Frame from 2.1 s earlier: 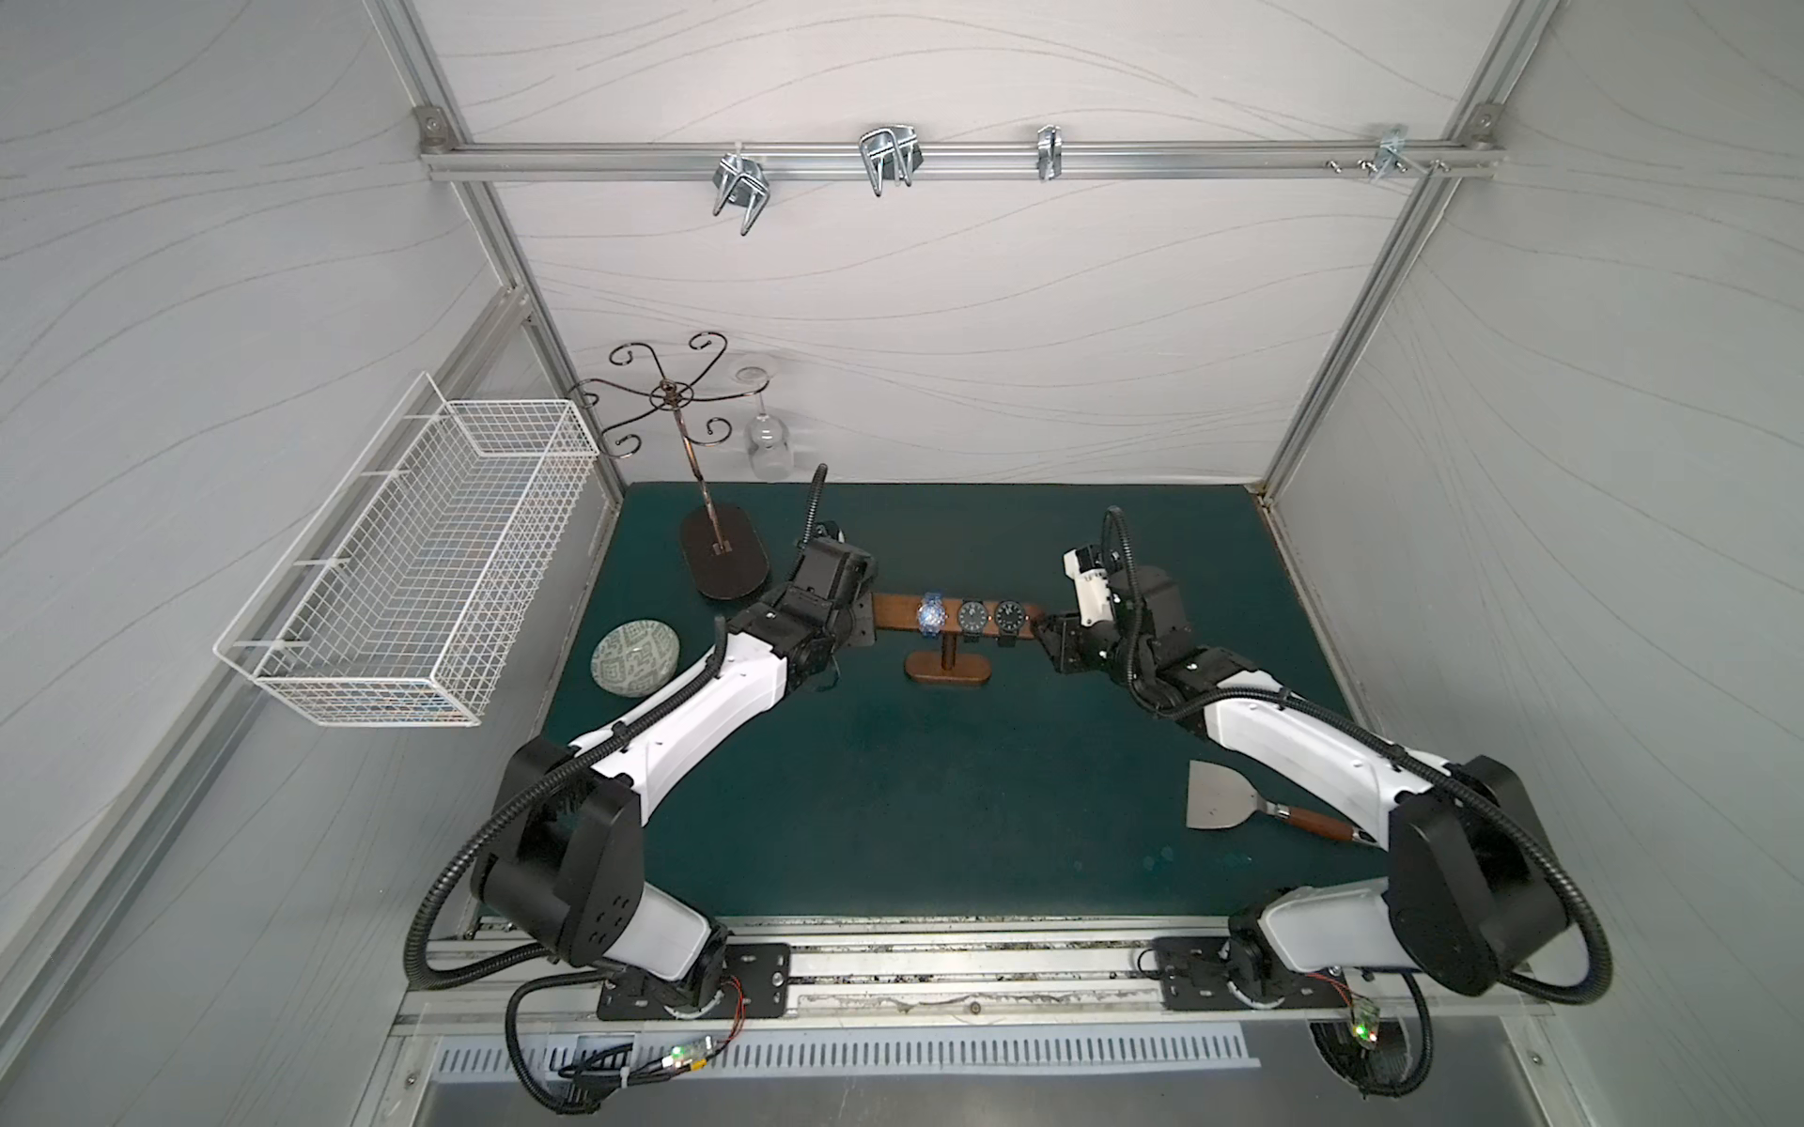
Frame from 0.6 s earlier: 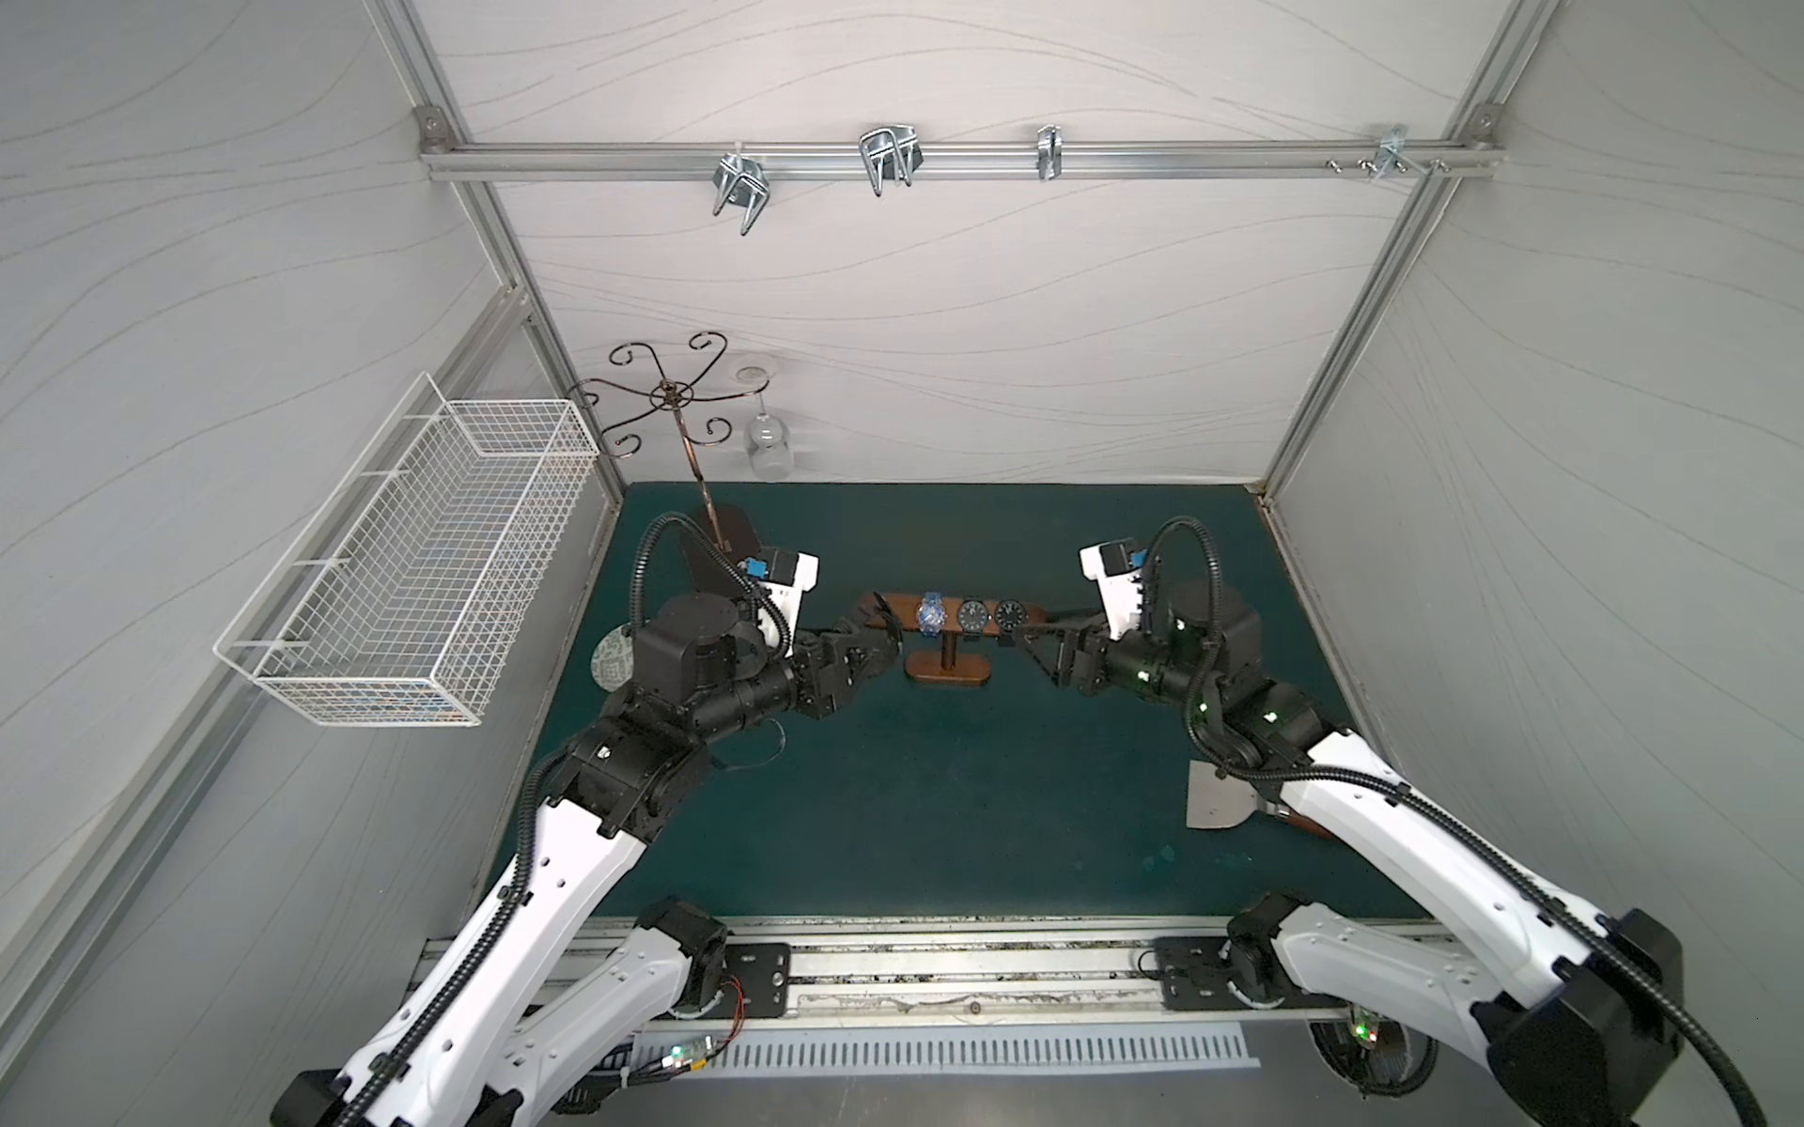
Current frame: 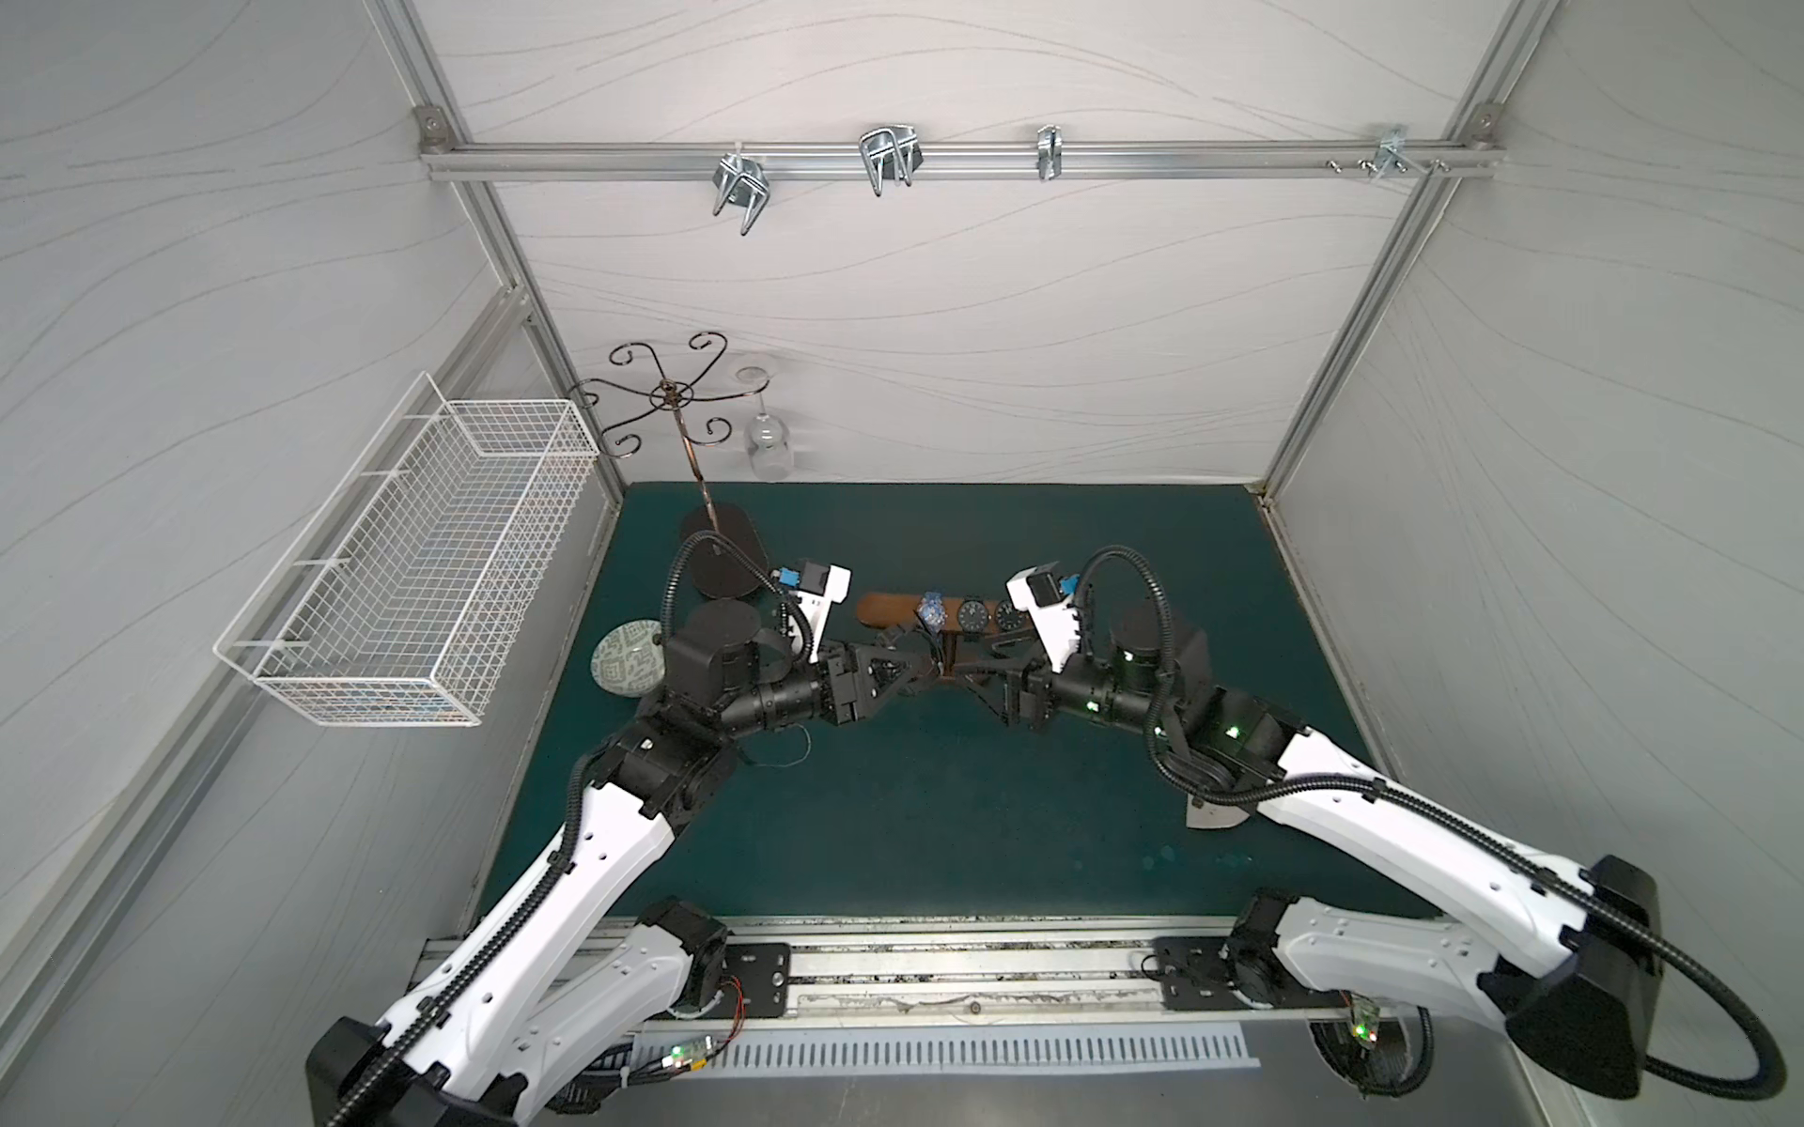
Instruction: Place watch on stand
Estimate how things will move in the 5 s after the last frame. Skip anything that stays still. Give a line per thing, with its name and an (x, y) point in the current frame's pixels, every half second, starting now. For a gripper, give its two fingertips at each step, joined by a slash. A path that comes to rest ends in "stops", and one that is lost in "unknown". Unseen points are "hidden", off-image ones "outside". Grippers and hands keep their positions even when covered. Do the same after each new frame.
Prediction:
black wristwatch: (922, 662) (947, 672) (954, 669) (958, 665) (957, 665) (954, 665) (953, 665) (953, 665) (953, 665) (937, 654) (899, 625)
left gripper: (925, 673)/(919, 654) (952, 686)/(946, 669) (950, 698)/(943, 673) (946, 707)/(937, 676) (958, 704)/(947, 673) (967, 698)/(954, 668) (966, 689)/(956, 663) (964, 680)/(956, 658) (963, 675)/(956, 656) (945, 663)/(941, 645) (905, 637)/(903, 615)
right gripper: (953, 671)/(958, 651) (940, 663)/(946, 643) (946, 661)/(952, 641) (953, 659)/(958, 640) (953, 659)/(958, 640) (952, 659)/(957, 640) (950, 659)/(956, 640) (950, 659)/(956, 640) (950, 663)/(957, 637) (967, 664)/(974, 631) (1009, 653)/(1013, 624)

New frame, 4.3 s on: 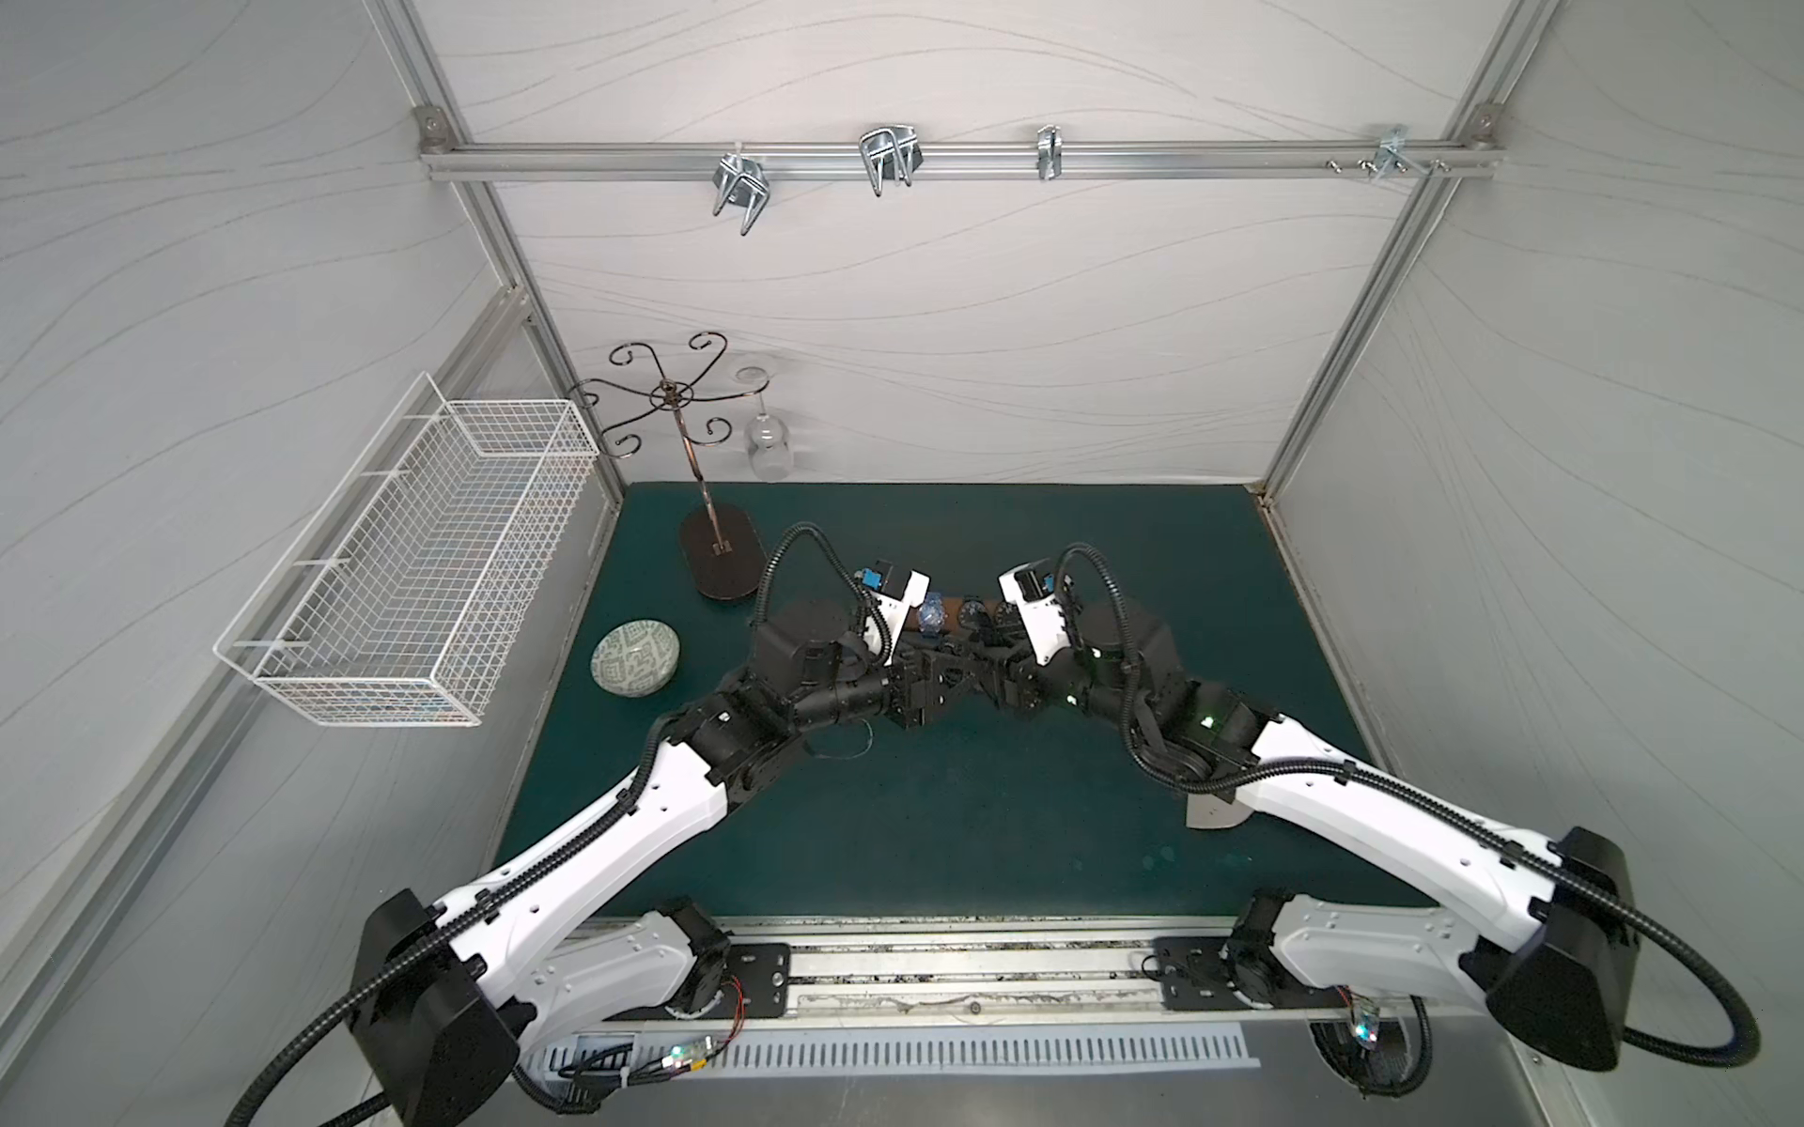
black wristwatch: (953, 665) (914, 637) (875, 609) (853, 599) (851, 605) (857, 609) (868, 611) (888, 614) (901, 614) stops
left gripper: (961, 673)/(956, 656) (921, 648)/(918, 627) (881, 622)/(880, 598) (857, 614)/(857, 588) (857, 619)/(857, 594) (862, 625)/(862, 597) (874, 625)/(874, 600) (894, 631)/(894, 603) (909, 631)/(909, 603) stops
right gripper: (950, 668)/(958, 634) (992, 657)/(997, 627) (1034, 647)/(1036, 620) stops

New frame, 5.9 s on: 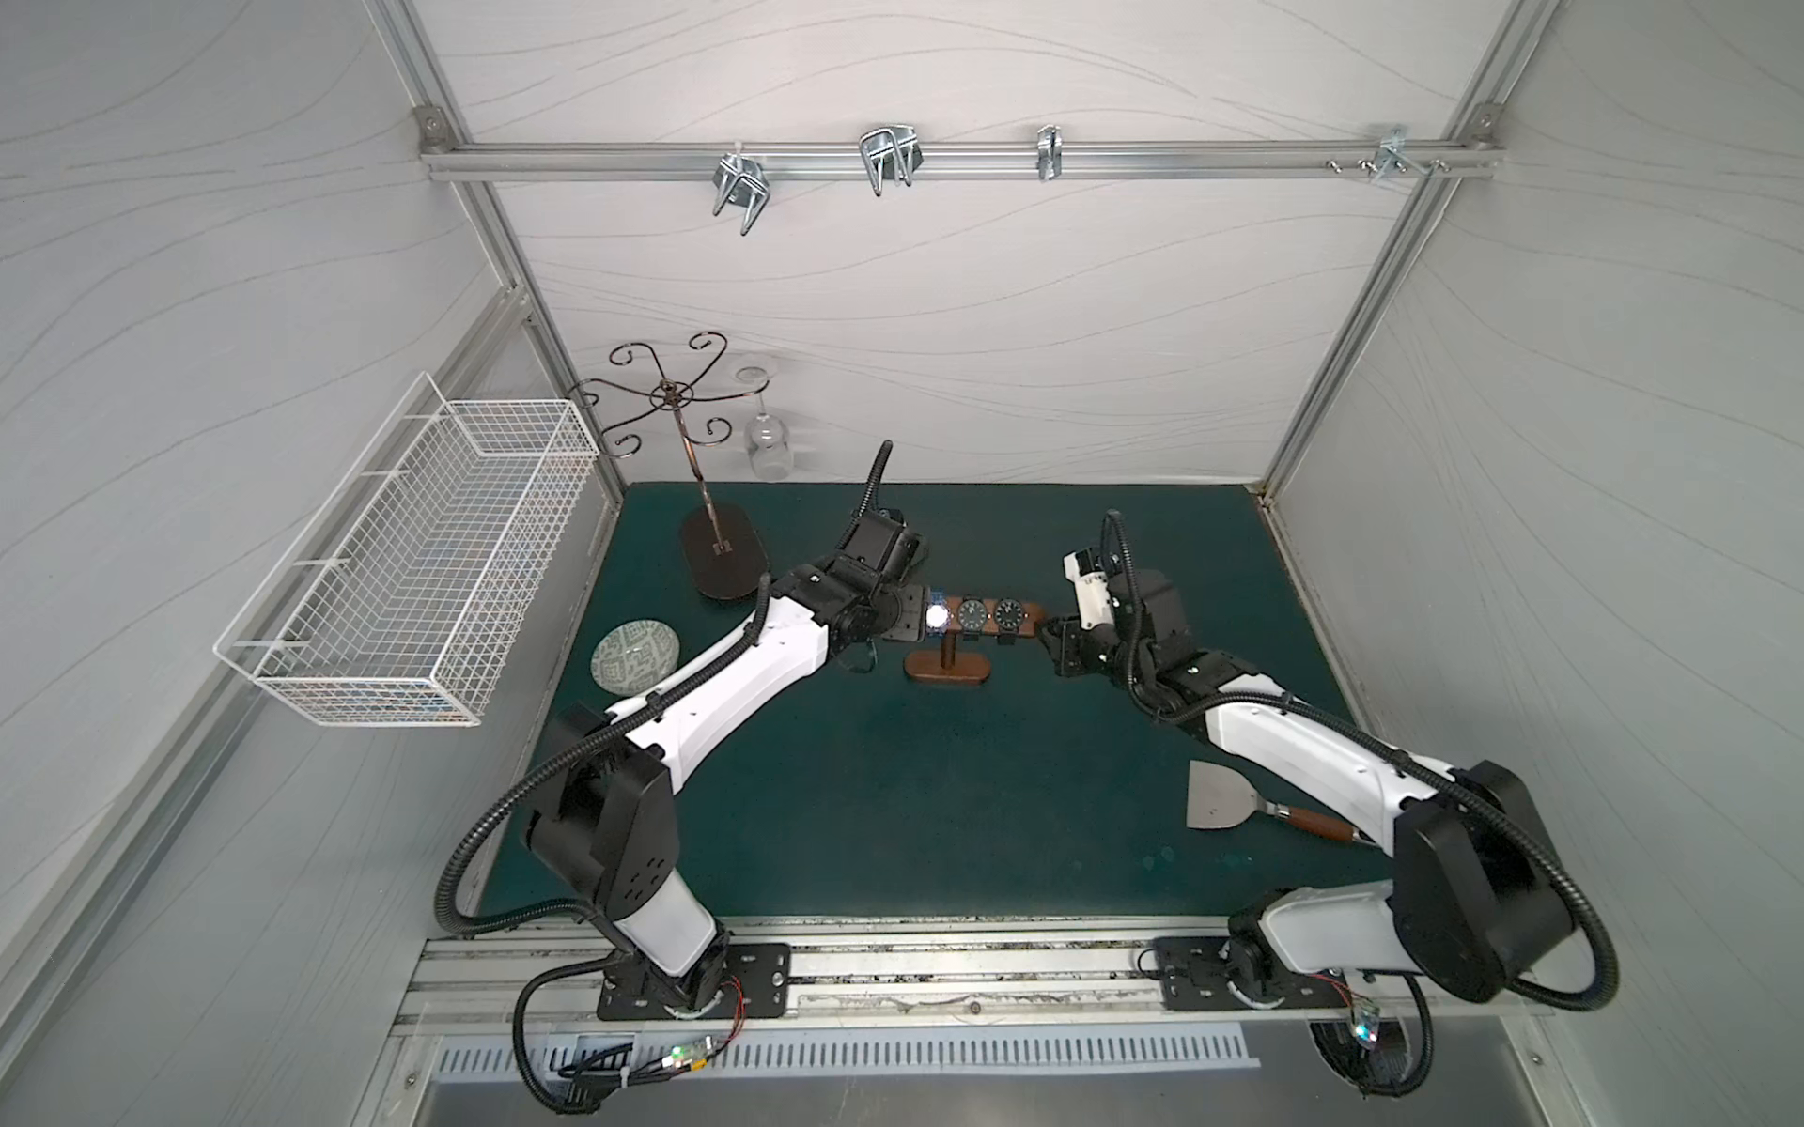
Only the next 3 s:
left gripper: (919, 637)/(925, 592) (919, 637)/(925, 588) (908, 637)/(914, 588) (842, 671)/(842, 634) (770, 694)/(764, 663) stops
right gripper: (1037, 640)/(1037, 617) (1030, 645)/(1030, 619) (1032, 645)/(1030, 612) (1072, 645)/(1069, 606) (1142, 673)/(1142, 638) (1129, 710)/(1124, 679) (1125, 676)/(1124, 642)

